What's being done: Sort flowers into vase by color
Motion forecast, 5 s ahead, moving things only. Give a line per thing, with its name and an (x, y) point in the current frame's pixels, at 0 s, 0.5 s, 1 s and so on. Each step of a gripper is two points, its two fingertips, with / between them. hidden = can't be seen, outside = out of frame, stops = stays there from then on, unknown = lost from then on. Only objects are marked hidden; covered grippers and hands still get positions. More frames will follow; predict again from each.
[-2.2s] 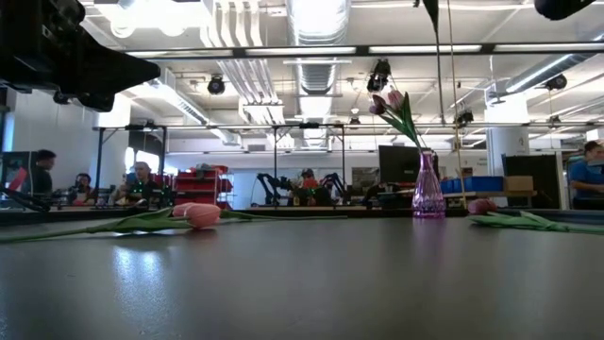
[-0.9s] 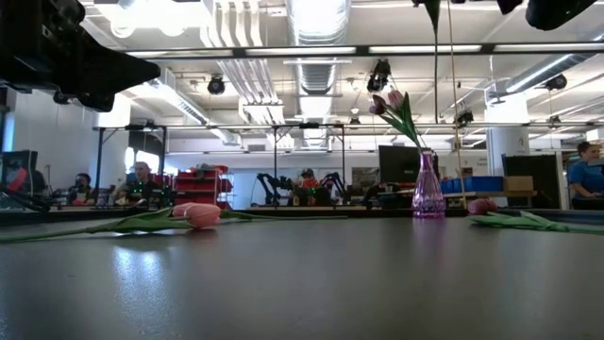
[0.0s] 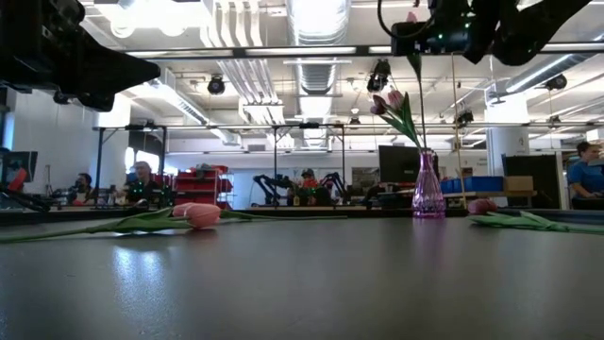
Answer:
pink tulip: (418, 83) (415, 110) (417, 129) stops
dark purple tulip: (401, 135) (401, 135) (401, 135) (401, 135) (401, 135) (401, 135) (401, 135) (401, 135) (397, 124) (391, 105) (385, 87)
right gripper: (411, 45)/(415, 45) (405, 76)/(410, 76) (410, 96)/(416, 95) (405, 88)/(418, 84) (401, 79)/(420, 72) (391, 68)/(415, 61) (366, 78)/(389, 77) (362, 101)/(381, 97) (362, 98)/(377, 93) (359, 81)/(370, 77) (356, 64)/(363, 62)

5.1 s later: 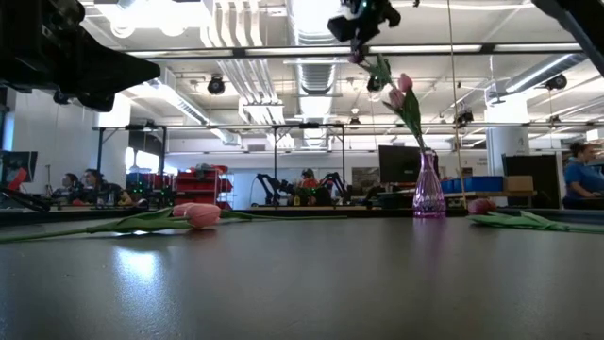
dark purple tulip: (384, 83) (350, 36) (283, 14) hidden hidden hidden hidden hidden hidden hidden hidden
left gripper: (160, 68)/(159, 75) (159, 61)/(159, 68) (159, 57)/(159, 65) (159, 57)/(159, 64) (159, 57)/(159, 64) (159, 57)/(159, 64) (159, 57)/(159, 64) (159, 57)/(159, 65) (166, 19)/(167, 27) outside outside

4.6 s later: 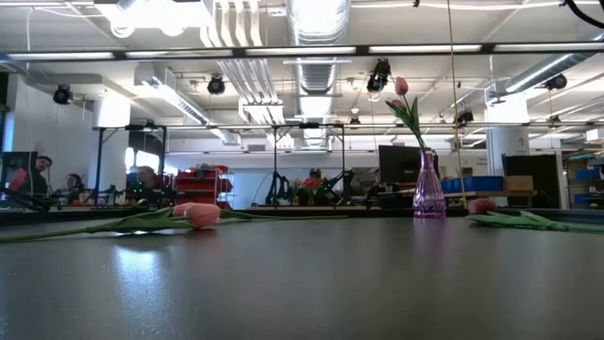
dark purple tulip: hidden hidden hidden hidden (140, 30) (123, 43) hidden hidden hidden hidden hidden

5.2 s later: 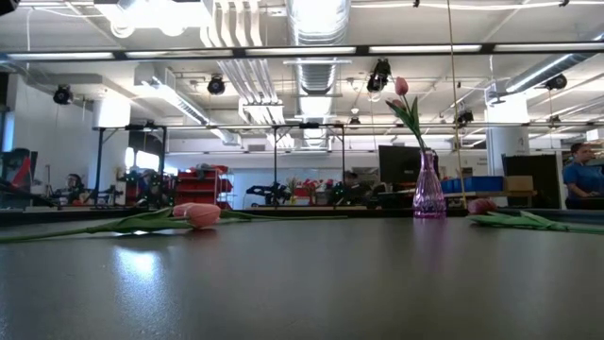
right gripper: outside outside outside outside outside (256, 48)/(261, 55) (252, 35)/(257, 43) (252, 26)/(258, 36) (254, 22)/(260, 32) (261, 32)/(267, 40) (279, 62)/(284, 68)

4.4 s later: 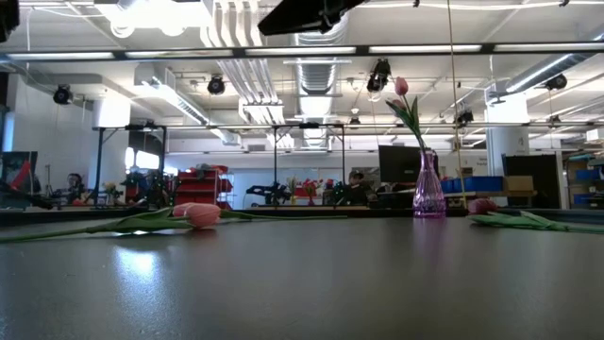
pink tulip: (132, 224) (132, 224) (132, 224) (132, 224) (132, 224) (137, 226) (163, 175) (194, 87) (200, 59) (200, 47) (232, 31)
left gripper: outside outside outside (140, 165)/(101, 167) (134, 211)/(133, 206) (131, 225)/(141, 221) (181, 171)/(188, 166) (218, 61)/(221, 56) (226, 22)/(226, 18) (229, 3)/(225, 0) (231, 11)/(227, 3)
right gripper: (258, 26)/(263, 34) (276, 56)/(280, 63) (293, 85)/(298, 91) (311, 103)/(315, 109) (328, 76)/(332, 84) (332, 76)/(336, 82) (340, 72)/(343, 79) (324, 35)/(326, 47) (278, 16)/(283, 23) (226, 2)/(234, 2) outside

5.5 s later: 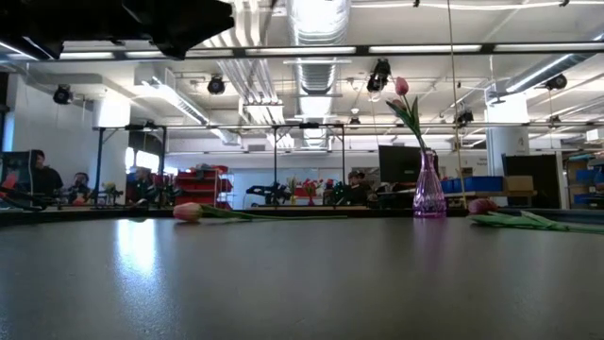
pink tulip: (270, 13) hidden (421, 45) (423, 70) (424, 77) (425, 85) (424, 96) (417, 122) (423, 125) stops
left gripper: (234, 23)/(231, 8) (242, 37)/(239, 22) (248, 39)/(245, 24) (248, 39)/(245, 24) (248, 39)/(245, 24) (248, 39)/(245, 24) (248, 39)/(245, 24) (248, 39)/(245, 24) (248, 39)/(246, 24) (247, 43)/(246, 32) (233, 50)/(232, 44)
right gripper: outside outside (420, 8)/(426, 8) (419, 30)/(425, 30) (420, 40)/(425, 40) (420, 49)/(426, 49) (419, 62)/(425, 62) (409, 89)/(415, 88) (412, 89)/(429, 85) (415, 72)/(436, 66) (407, 47)/(418, 47)

